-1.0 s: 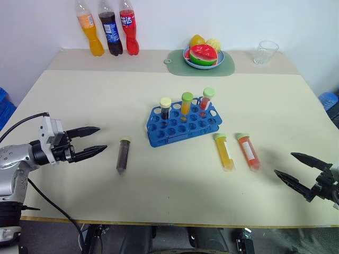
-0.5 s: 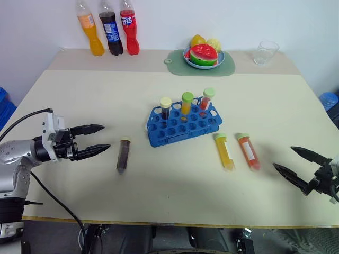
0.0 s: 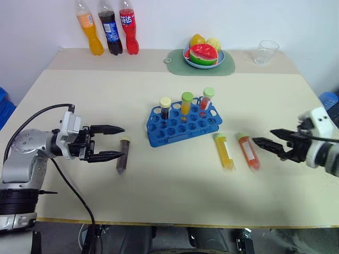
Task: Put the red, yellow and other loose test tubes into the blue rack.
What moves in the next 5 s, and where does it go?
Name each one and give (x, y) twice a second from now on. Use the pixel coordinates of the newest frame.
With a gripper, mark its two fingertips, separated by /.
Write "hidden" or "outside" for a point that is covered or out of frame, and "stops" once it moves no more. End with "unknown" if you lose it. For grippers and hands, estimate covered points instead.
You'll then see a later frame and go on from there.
red test tube with green cap: (249, 152) (249, 152) (243, 145) (233, 131) (222, 118) (216, 116) (210, 114) stops
yellow test tube with green cap: (225, 152) (225, 152) (224, 152) (219, 151) (221, 151) (221, 151) (221, 151) (221, 151) (221, 151) (224, 150) (204, 132)
left gripper: (126, 130)/(126, 153) (130, 135)/(131, 158) (131, 138)/(133, 160) (129, 136)/(133, 158) (130, 136)/(134, 157) (129, 135)/(135, 156) (129, 134)/(136, 155) (131, 134)/(137, 154) (132, 140)/(136, 162) (133, 143)/(136, 166) (133, 143)/(137, 165)
right gripper: (252, 139)/(270, 131) (239, 139)/(245, 137) (230, 136)/(236, 133) (221, 125)/(229, 120) (210, 114)/(223, 106) (202, 112)/(219, 103) (194, 111)/(214, 99) (216, 134)/(233, 120) (214, 144)/(224, 138) (215, 148)/(221, 144) (197, 134)/(204, 124)

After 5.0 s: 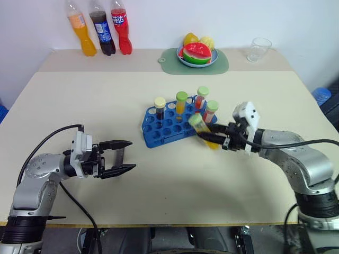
red test tube with green cap: (210, 113) (210, 113) (212, 112) (212, 113) (212, 112) (217, 113) (220, 114) stops
yellow test tube with green cap: (204, 132) (186, 110) (187, 113) (191, 118) (191, 118) (195, 119) (199, 119) stops
dark brown test tube with cream cap: (119, 157) (119, 157) (120, 157) (120, 157) (121, 156) (123, 155) (122, 144) (131, 112) (163, 109) (181, 120) (176, 125)
left gripper: (133, 143)/(137, 165) (133, 138)/(138, 159) (125, 127)/(134, 144) (114, 114)/(128, 126) (108, 135)/(123, 137) (123, 144)/(128, 145) (122, 133)/(129, 134) (132, 99)/(139, 102) (162, 99)/(172, 107) (178, 111)/(191, 120) (155, 121)/(171, 135)
right gripper: (197, 134)/(204, 124) (179, 107)/(191, 102) (183, 121)/(196, 110) (191, 139)/(205, 119) (208, 159)/(214, 132) (206, 160)/(211, 133) (204, 163)/(209, 135) (205, 161)/(211, 134) (215, 162)/(222, 135) (227, 164)/(235, 136) (227, 160)/(239, 137)

